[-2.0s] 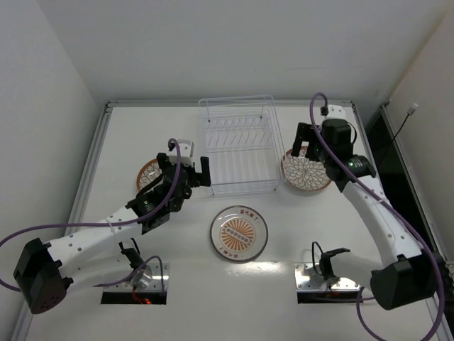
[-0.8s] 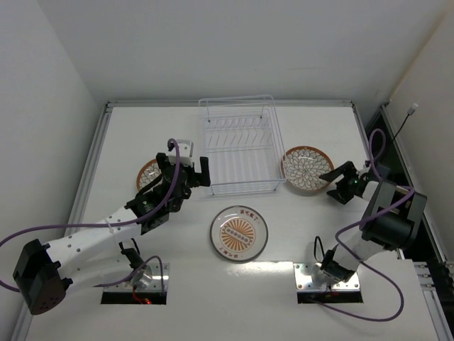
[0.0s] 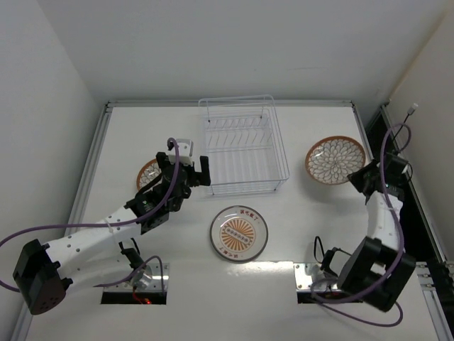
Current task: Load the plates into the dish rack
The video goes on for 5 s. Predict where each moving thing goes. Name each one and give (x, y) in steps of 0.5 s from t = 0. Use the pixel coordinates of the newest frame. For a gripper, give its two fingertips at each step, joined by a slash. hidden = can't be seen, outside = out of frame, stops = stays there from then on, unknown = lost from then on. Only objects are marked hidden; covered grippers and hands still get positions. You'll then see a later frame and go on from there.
brown-rimmed floral plate: (336, 161) (331, 133) (278, 114) (274, 114) (274, 111) (272, 109) (266, 115) (263, 119) stops
robot's left gripper: (181, 160)/(208, 163) (178, 158)/(205, 161) (173, 157)/(201, 158) (173, 157)/(200, 158) (173, 157)/(200, 158) (172, 157)/(200, 158) (172, 156)/(200, 157) (172, 156)/(200, 157) (172, 156)/(200, 157) (169, 156)/(197, 156) (160, 157)/(188, 153)
robot's right gripper: (349, 175)/(349, 176) (346, 148)/(346, 148) (299, 113)/(299, 113) (294, 103)/(295, 103) (288, 96)/(288, 96) (282, 100)/(282, 100) (271, 105)/(271, 105) (262, 114)/(266, 113) (257, 124)/(277, 118) (254, 110)/(282, 107) (251, 174)/(274, 169)

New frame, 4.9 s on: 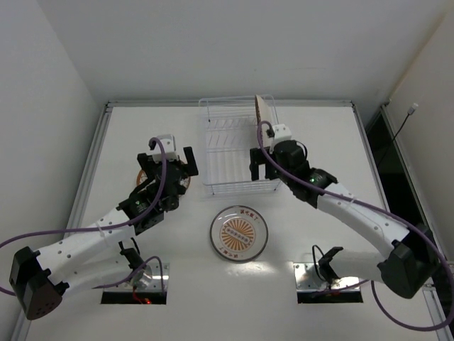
orange sunburst plate: (239, 234) (239, 234) (239, 234) (239, 234) (239, 234) (239, 234) (239, 234) (239, 234) (234, 230) (243, 226) (248, 190)
robot's left gripper: (161, 157)/(189, 153) (157, 156)/(186, 151) (158, 156)/(186, 151) (157, 156)/(185, 151) (145, 155)/(174, 147) stops
robot's right gripper: (251, 166)/(275, 161) (258, 195)/(277, 194) (257, 214)/(272, 215) (226, 215)/(240, 213) (176, 211)/(193, 209) (188, 210)/(205, 209) (247, 227)/(262, 229) (259, 232)/(273, 237) (258, 232)/(258, 232) (269, 230)/(269, 230) (280, 183)/(280, 183)

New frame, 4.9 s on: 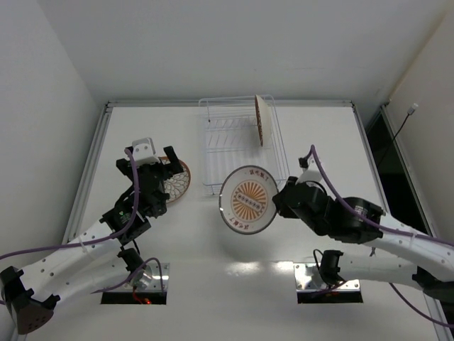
orange sunburst plate: (248, 200) (249, 148) (250, 121) (247, 115) (249, 113) (249, 116) (249, 120) (253, 121) stops
robot's left gripper: (142, 155)/(171, 148) (142, 155)/(172, 148) (143, 155)/(172, 149) (144, 155)/(173, 149) (144, 155)/(173, 149) (144, 155)/(173, 149) (144, 155)/(173, 149) (144, 155)/(173, 149) (140, 156)/(169, 148) (124, 157)/(149, 143) (150, 184)/(169, 170)
robot's right gripper: (275, 197)/(275, 197) (270, 139)/(270, 139) (260, 116)/(260, 116) (250, 108)/(250, 108) (252, 106)/(252, 106) (252, 107)/(252, 107) (249, 116)/(250, 116) (243, 118)/(263, 113) (203, 139)/(225, 130) (194, 182)/(211, 173) (236, 165)/(259, 154)

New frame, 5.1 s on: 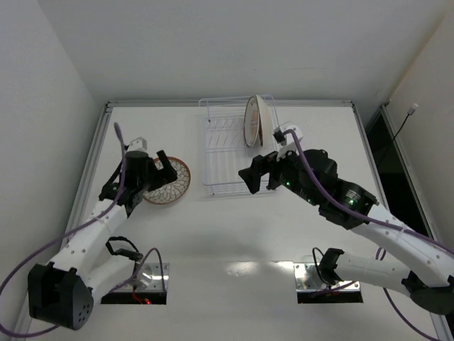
brown-rimmed floral plate: (164, 180) (164, 180) (164, 180) (164, 180) (158, 176) (157, 171) (170, 128) (204, 106) (234, 105) (242, 105) (239, 114)
robot's left gripper: (155, 181)/(177, 172) (162, 169)/(181, 177) (172, 185)/(187, 197) (173, 192)/(186, 204) (179, 180)/(182, 183) (176, 180)/(176, 180) (184, 124)/(184, 124) (208, 98)/(208, 98) (229, 96)/(229, 96) (242, 88)/(242, 88) (238, 98)/(238, 98)
robot's right gripper: (241, 171)/(263, 160) (247, 181)/(269, 169) (260, 180)/(286, 167) (269, 183)/(295, 170) (274, 185)/(301, 173) (276, 184)/(304, 173) (298, 186)/(328, 184) (299, 193)/(328, 195) stops

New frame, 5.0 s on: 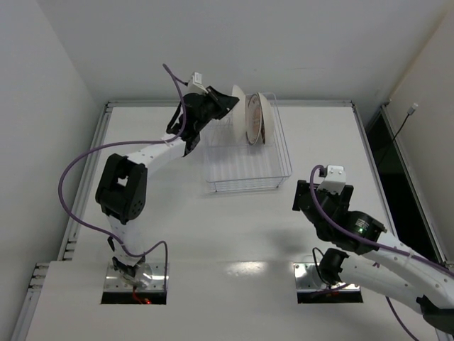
brown-rimmed floral plate: (239, 114) (240, 119) (245, 117) (243, 114) (240, 115) (237, 118) (235, 123) (237, 123) (238, 124) (234, 126) (233, 126)
robot's left gripper: (238, 98)/(238, 98) (239, 104)/(239, 104) (250, 101)/(250, 101) (248, 98)/(249, 98) (244, 111)/(250, 107) (244, 114)/(249, 111) (240, 119)/(241, 118) (243, 116)/(249, 115) (239, 111)/(262, 111) (242, 87)/(267, 92) (218, 108)/(239, 107)

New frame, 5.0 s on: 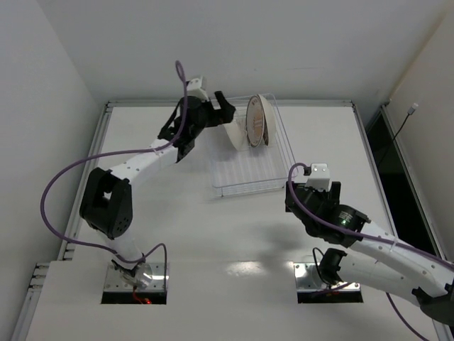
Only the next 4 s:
robot's left gripper: (215, 110)/(234, 107) (215, 109)/(224, 104) (219, 110)/(226, 105) (225, 109)/(229, 106) (236, 104)/(238, 103) (241, 107)/(243, 106) (241, 103)/(251, 100) (225, 100)/(240, 102) (182, 153)/(203, 153)
robot's right gripper: (293, 195)/(322, 196) (293, 195)/(322, 196) (293, 195)/(322, 196) (293, 195)/(322, 196) (293, 195)/(322, 196) (293, 195)/(322, 196) (293, 195)/(322, 196) (293, 195)/(322, 196) (278, 185)/(307, 184)

